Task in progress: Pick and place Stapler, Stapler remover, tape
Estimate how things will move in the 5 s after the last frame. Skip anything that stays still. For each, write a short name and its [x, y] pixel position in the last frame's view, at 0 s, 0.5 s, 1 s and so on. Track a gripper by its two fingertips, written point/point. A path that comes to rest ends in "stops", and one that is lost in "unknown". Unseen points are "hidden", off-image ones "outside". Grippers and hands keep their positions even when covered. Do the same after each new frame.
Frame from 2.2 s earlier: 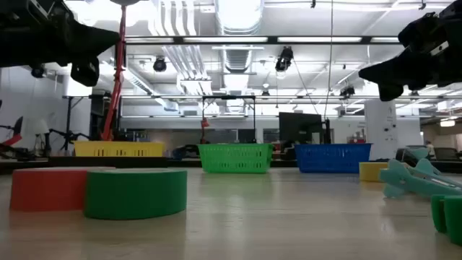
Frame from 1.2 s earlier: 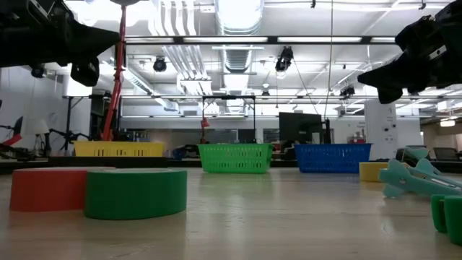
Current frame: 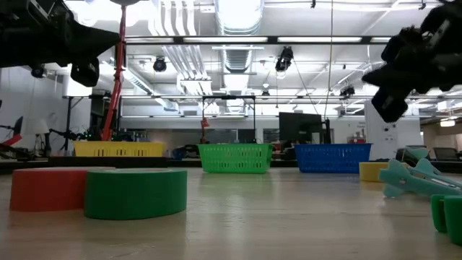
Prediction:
yellow tape roll: [384, 172] [384, 172] [384, 172] [384, 172] [385, 172] [381, 161] [354, 119] [325, 77] [323, 82] [333, 116] [338, 134]
robot's right gripper: [362, 77]/[362, 77] [371, 78]/[369, 83] [390, 134]/[382, 143] [397, 157]/[384, 156] [398, 175]/[388, 172] [392, 172]/[390, 171] [346, 111]/[345, 110] [320, 66]/[320, 67] [320, 76]/[320, 77] [327, 114]/[329, 116] [332, 132]/[333, 133]

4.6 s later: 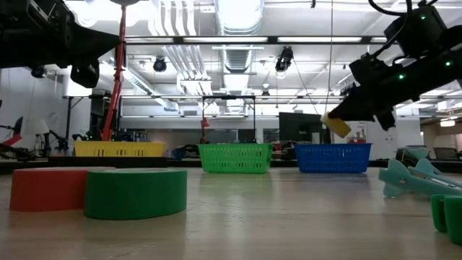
yellow tape roll: [336, 125] [339, 138] [339, 153] [335, 162] hidden hidden hidden hidden hidden hidden hidden
robot's right gripper: [328, 118]/[330, 120] [330, 133]/[332, 134] [328, 150]/[330, 150] [322, 151]/[327, 151] [316, 127]/[321, 130] [373, 69]/[366, 82] outside outside outside outside outside

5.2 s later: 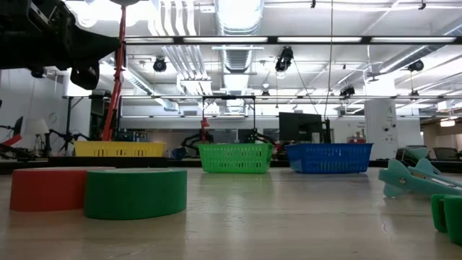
orange tape roll: hidden hidden hidden [340, 85] [332, 111] [333, 132] [334, 154] hidden hidden hidden hidden
robot's right gripper: outside outside [394, 70]/[392, 72] [337, 86]/[337, 87] [336, 110]/[337, 110] [337, 133]/[337, 132] [336, 145]/[337, 144] [335, 144]/[336, 142] [336, 119]/[338, 117] [337, 87]/[335, 89] [383, 98]/[375, 100]

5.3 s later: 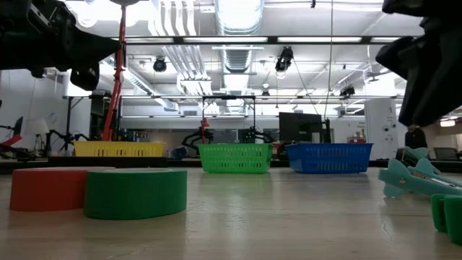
teal and metal stapler: [420, 167] [420, 167] [420, 167] [417, 168] [417, 168] [411, 169] [395, 158] [371, 147] [318, 138] [277, 128] [257, 117]
teal stapler with rounded fins: [423, 181] [423, 181] [423, 181] [422, 181] [422, 181] [422, 181] [430, 180] [435, 180] stops
robot's right gripper: [421, 126]/[411, 126] [439, 152]/[422, 147] [436, 156]/[426, 153] [433, 158]/[425, 156] [419, 154]/[412, 152] [412, 155]/[411, 155] [391, 136]/[391, 136] [368, 127]/[367, 127] [317, 120]/[317, 120] [276, 113]/[276, 113] [257, 102]/[257, 102]

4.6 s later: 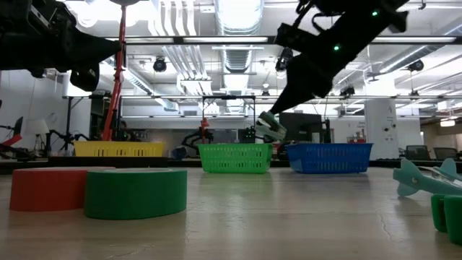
teal and metal stapler: [270, 126] [253, 114] [252, 124] [251, 134] [251, 134] [249, 144] [247, 160] hidden hidden hidden hidden
robot's right gripper: [272, 112]/[272, 112] [254, 101]/[254, 101] [253, 114]/[253, 114] [252, 121]/[252, 120] [252, 120]/[252, 120] [251, 121]/[252, 121] [250, 120]/[252, 118] [279, 107]/[280, 109] [359, 113]/[358, 117] [445, 106]/[442, 115] outside/[461, 156]

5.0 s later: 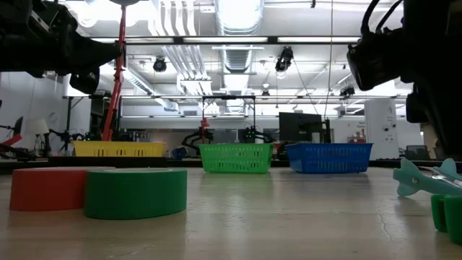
teal stapler with rounded fins: [435, 180] [432, 181] [430, 182] [429, 182] [439, 183] [422, 175] [352, 149] [307, 139] [286, 141] [264, 143] [254, 150]
robot's right gripper: outside/[461, 156] [458, 157]/[457, 164] [444, 158]/[444, 166] [446, 176]/[446, 183] [435, 173]/[435, 175] [411, 169]/[411, 169] [346, 137]/[346, 137] [276, 116]/[276, 116] [260, 107]/[260, 107] [258, 125]/[258, 125] [258, 136]/[258, 136]

